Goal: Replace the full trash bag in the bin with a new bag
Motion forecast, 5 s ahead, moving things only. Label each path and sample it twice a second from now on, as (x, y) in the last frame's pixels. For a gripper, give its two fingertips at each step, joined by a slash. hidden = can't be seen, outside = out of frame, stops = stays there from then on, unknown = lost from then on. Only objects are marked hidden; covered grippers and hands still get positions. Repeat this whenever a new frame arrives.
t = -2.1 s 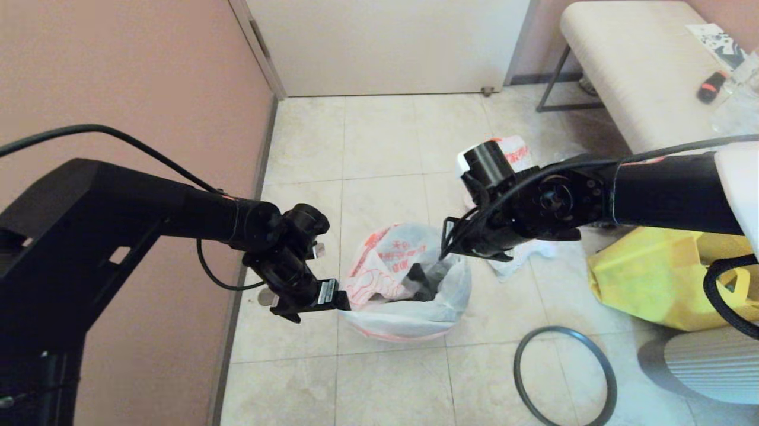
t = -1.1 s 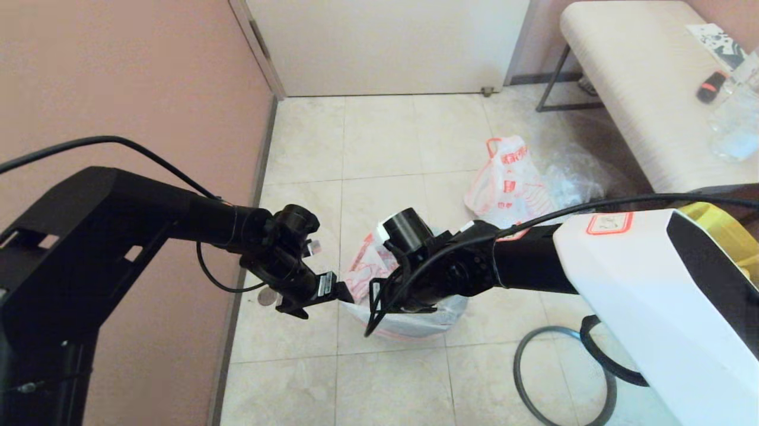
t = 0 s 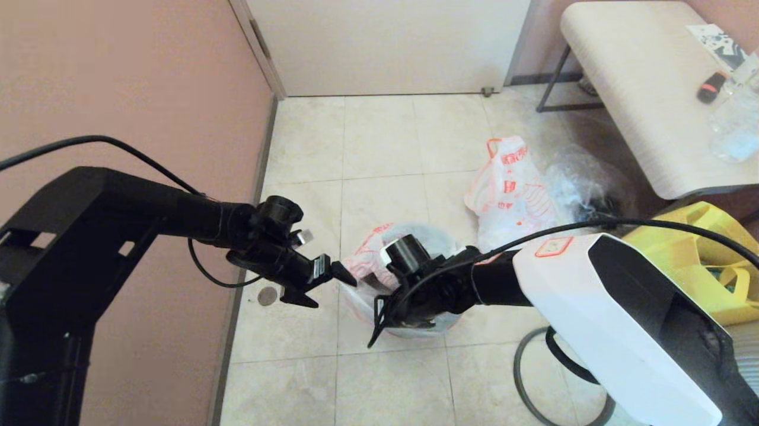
robot's left gripper: (317, 304)/(356, 285) (317, 287)/(348, 257) (313, 282)/(342, 250) (315, 278)/(339, 253) (322, 272)/(322, 271) (334, 277)/(334, 276) (339, 288)/(340, 288) (339, 297)/(340, 297) (334, 291)/(334, 291) (329, 268)/(329, 268) (323, 256)/(324, 256)
robot's right gripper: (388, 318)/(389, 318) (392, 330)/(393, 330) (397, 309)/(398, 309) (414, 274)/(415, 274) (413, 275)/(414, 275) (418, 274)/(419, 274) (428, 268)/(429, 268) (421, 257)/(422, 257) (407, 262)/(407, 262) (411, 294)/(412, 294) (414, 298)/(414, 298)

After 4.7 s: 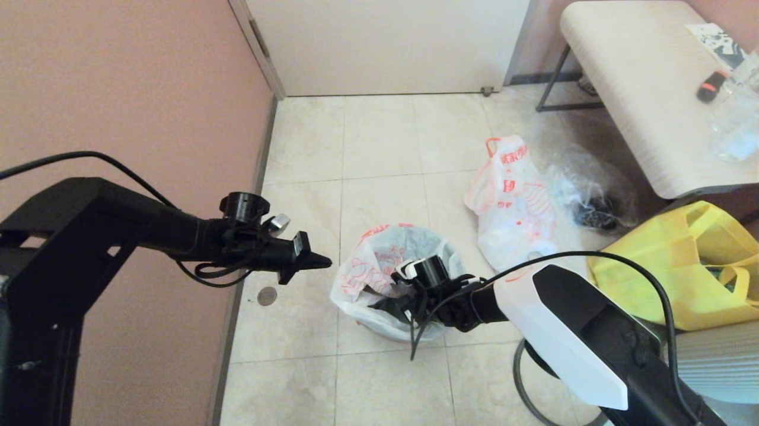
robot's left gripper: (328, 263)/(328, 263) (333, 251)/(334, 251) (372, 258)/(373, 258) (379, 275)/(379, 275) (388, 286)/(388, 286) (368, 272)/(369, 272) (311, 297)/(312, 297) (317, 290)/(317, 290) (320, 295)/(320, 295) stops
robot's right gripper: (417, 299)/(418, 299) (409, 303)/(410, 302) (480, 289)/(481, 289) (604, 297)/(606, 298) (630, 304)/(631, 304) (639, 330)/(640, 330) (608, 335)/(609, 335) (588, 336)/(589, 336) (586, 335)/(590, 334) (586, 342)/(609, 335) (591, 355)/(608, 349)

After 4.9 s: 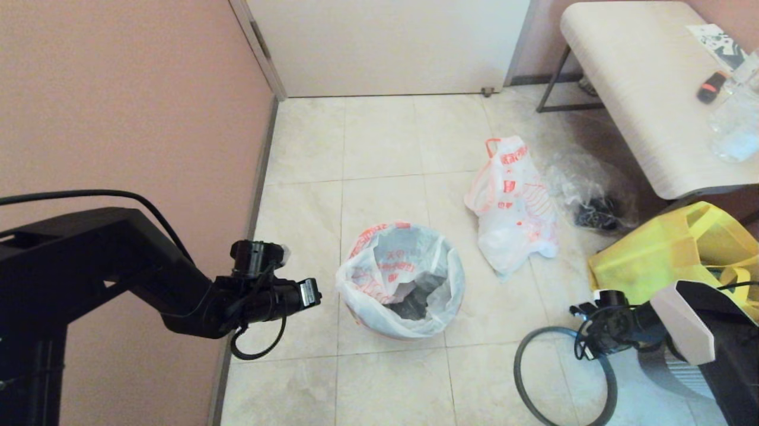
gray bin ring: (565, 379) (555, 376) (565, 358) (579, 313) (573, 265) (511, 241) (432, 253) (402, 272) (393, 277) (402, 281) (407, 281)
robot's left gripper: (320, 296)/(321, 296) (320, 296)/(320, 296) (319, 296)/(320, 296) (318, 294)/(319, 294) (315, 292)/(316, 292) (309, 273)/(309, 272) (297, 249)/(298, 249) stops
robot's right gripper: (589, 352)/(609, 346) (601, 359)/(602, 359) (617, 345)/(618, 345) (645, 301)/(646, 301) (663, 256)/(665, 256) (585, 241)/(586, 241) (496, 246)/(497, 246) (464, 265)/(464, 265) (450, 268)/(451, 268) (470, 268)/(471, 268) (467, 268)/(468, 268)

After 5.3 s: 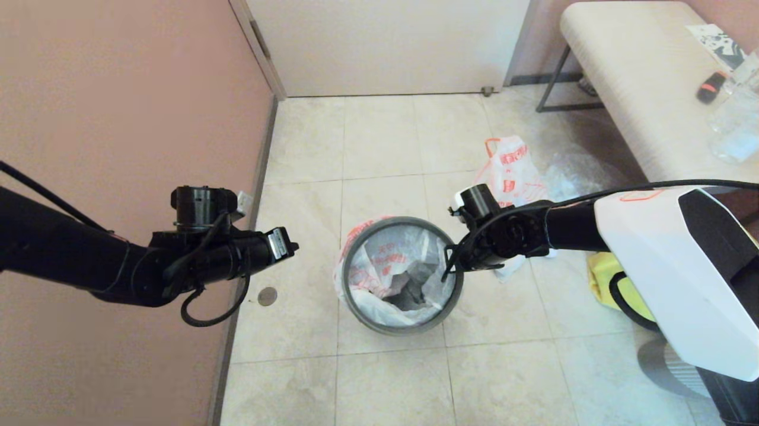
robot's left gripper: (296, 247)/(296, 247) (297, 249)/(298, 249) (298, 251)/(299, 251) (299, 253)/(299, 253) (299, 254)/(300, 254) (300, 256)/(301, 255) (300, 257)/(301, 256) (301, 257)/(301, 257) (306, 260)/(307, 260) (325, 272)/(325, 272) (331, 281)/(332, 281)
robot's right gripper: (462, 261)/(463, 261) (462, 258)/(463, 258) (456, 252)/(457, 251) (452, 252)/(453, 251) (454, 257)/(454, 257) (457, 254)/(458, 253) (455, 257)/(455, 257) (446, 261)/(462, 257) (444, 258)/(478, 251) (442, 254)/(471, 251) (453, 259)/(454, 259)

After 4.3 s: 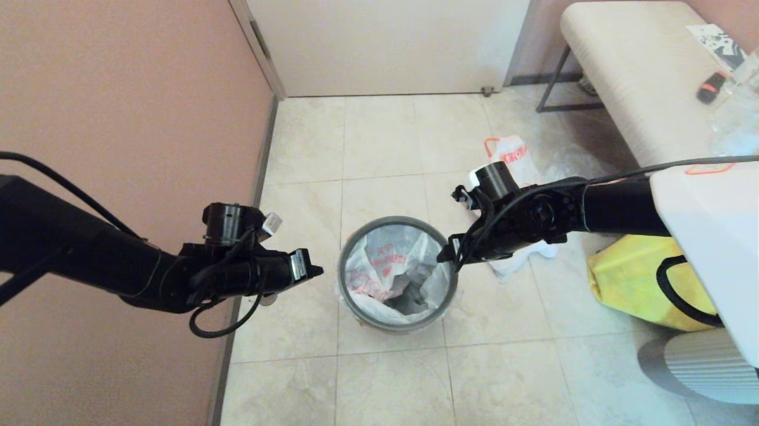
robot's left gripper: (320, 271)/(321, 270) (327, 277)/(328, 276) (337, 287)/(337, 286) (337, 288)/(338, 288) (335, 291)/(336, 290) (329, 280)/(329, 280) (345, 250)/(346, 249) (361, 252)/(361, 252) (359, 256)/(359, 256) (357, 257)/(357, 257) (350, 242)/(350, 241)
robot's right gripper: (441, 256)/(480, 251) (452, 255)/(453, 255) (461, 265)/(461, 265) (464, 267)/(465, 267) (462, 269)/(463, 269) (456, 263)/(457, 263) (456, 252)/(457, 252) (454, 264)/(455, 264) (451, 274)/(451, 274) (445, 277)/(446, 277) (450, 268)/(450, 268)

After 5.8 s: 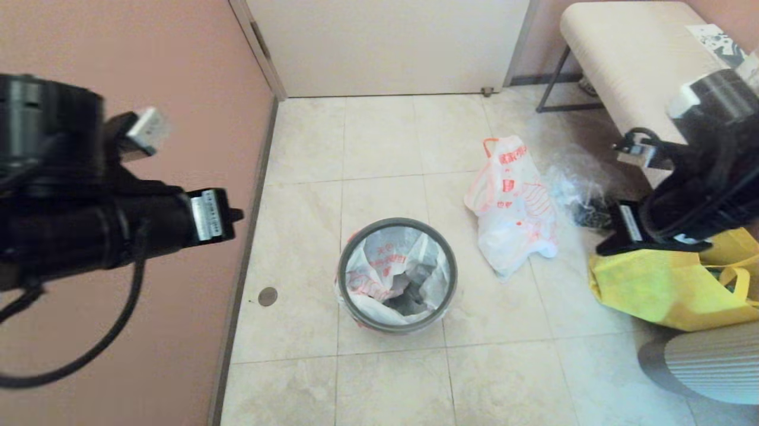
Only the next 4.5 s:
robot's left gripper: (240, 214)/(241, 214) outside outside outside outside outside outside stops
robot's right gripper: (600, 247)/(601, 248) outside outside outside outside outside outside outside stops

